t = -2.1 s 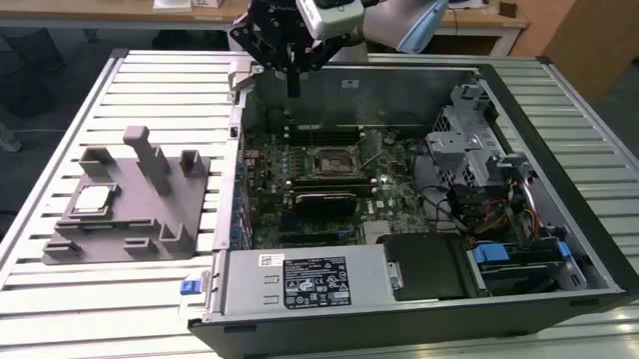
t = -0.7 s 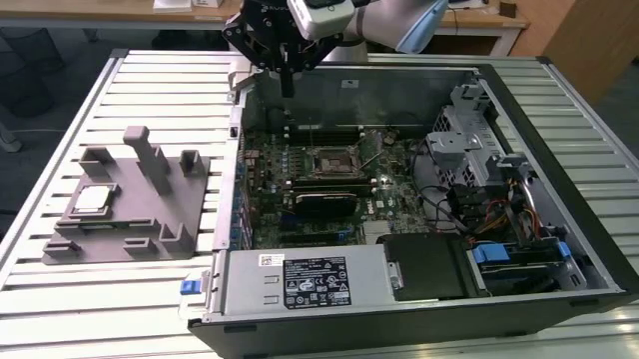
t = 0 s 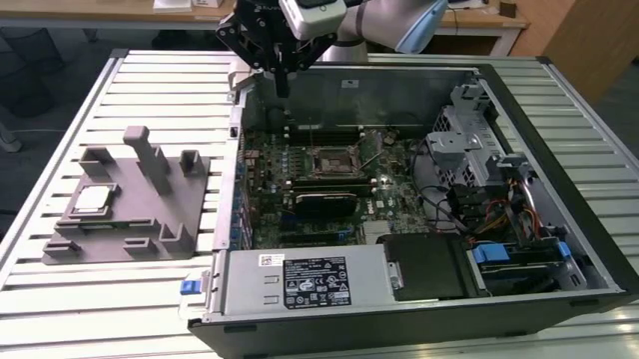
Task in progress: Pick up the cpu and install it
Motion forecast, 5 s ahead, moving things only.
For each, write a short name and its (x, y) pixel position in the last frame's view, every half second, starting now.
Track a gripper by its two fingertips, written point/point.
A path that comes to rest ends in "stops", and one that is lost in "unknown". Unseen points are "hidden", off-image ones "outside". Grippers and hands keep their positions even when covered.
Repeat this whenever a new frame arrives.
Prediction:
gripper: (282, 113)/(282, 113) (279, 113)/(278, 113) (276, 113)/(276, 113) (273, 113)/(273, 113) (269, 113)/(268, 113) (264, 113)/(263, 113) (259, 114)/(258, 114) (254, 114)/(254, 114) (250, 114)/(249, 114) (245, 115)/(244, 115) (241, 115)/(240, 115)

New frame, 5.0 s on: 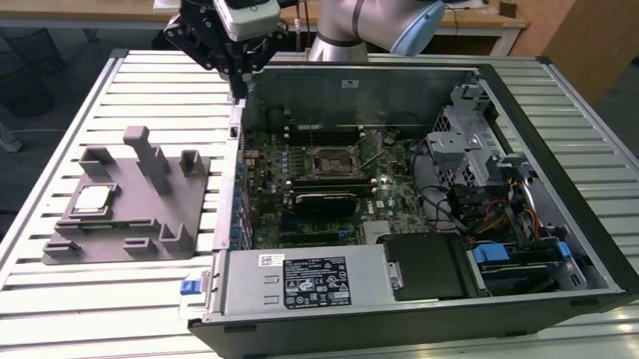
gripper: (241, 115)/(240, 115) (236, 115)/(235, 115) (232, 116)/(231, 116) (227, 116)/(227, 116) (222, 116)/(222, 116) (217, 117)/(217, 117) (212, 117)/(211, 117) (204, 118)/(204, 118) (198, 118)/(197, 118) (191, 119)/(191, 119) (185, 119)/(185, 119)

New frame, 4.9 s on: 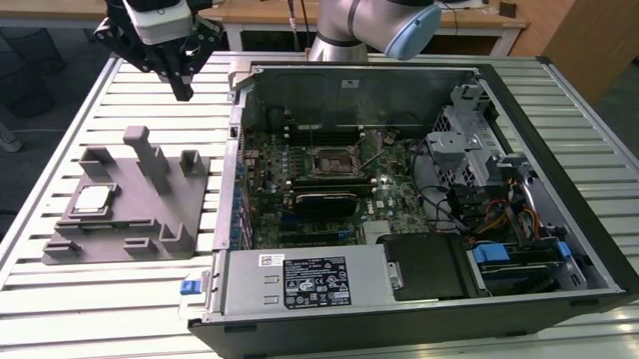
gripper: (186, 119)/(186, 119) (180, 120)/(180, 120) (174, 120)/(173, 120) (166, 121)/(166, 121) (159, 122)/(158, 122) (150, 123)/(150, 123) (138, 124)/(138, 124) (126, 125)/(126, 125) (115, 126)/(115, 126) (104, 127)/(103, 127) (90, 128)/(89, 128)

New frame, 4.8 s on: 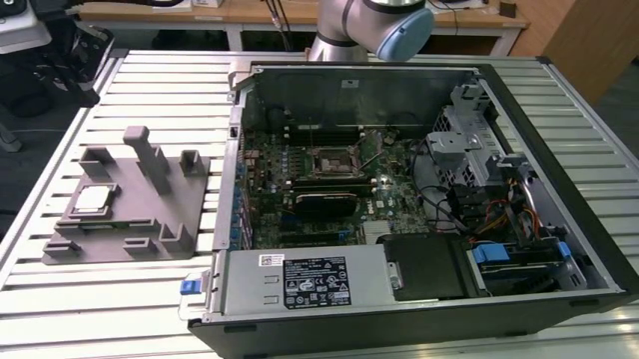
gripper: (94, 128)/(94, 128) (82, 129)/(82, 129) (70, 130)/(69, 130) (59, 131)/(59, 131) (53, 132)/(52, 132) (49, 133)/(49, 133) (48, 133)/(48, 133) (49, 135)/(48, 135) (51, 138)/(51, 138) (54, 143)/(54, 143) (50, 146)/(50, 146)

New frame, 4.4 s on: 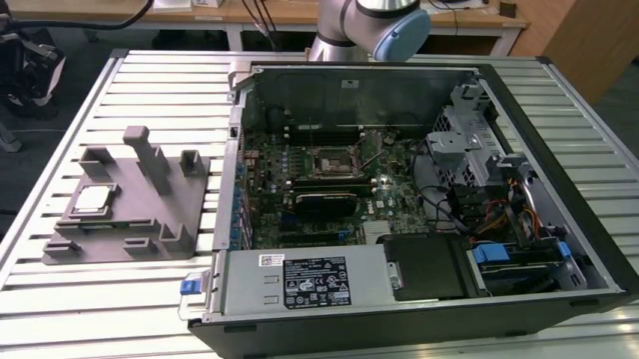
gripper: (54, 142)/(54, 142) (51, 146)/(51, 146) (48, 148)/(47, 148) (51, 149)/(45, 149) (59, 153)/(39, 152) (69, 156)/(35, 156) (76, 159)/(34, 160) (79, 164)/(39, 164) (82, 167)/(42, 167) (85, 170)/(45, 170) (86, 174)/(47, 175)

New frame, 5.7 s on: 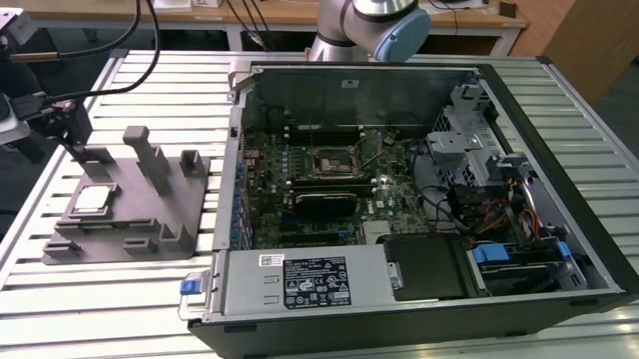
gripper: (88, 181)/(49, 182) (91, 184)/(52, 185) (93, 187)/(55, 188) (95, 191)/(57, 193) (97, 194)/(59, 196) (98, 197)/(61, 198) (101, 200)/(64, 202) (103, 202)/(67, 204) (105, 205)/(69, 206) (106, 206)/(70, 208) (109, 208)/(70, 209)

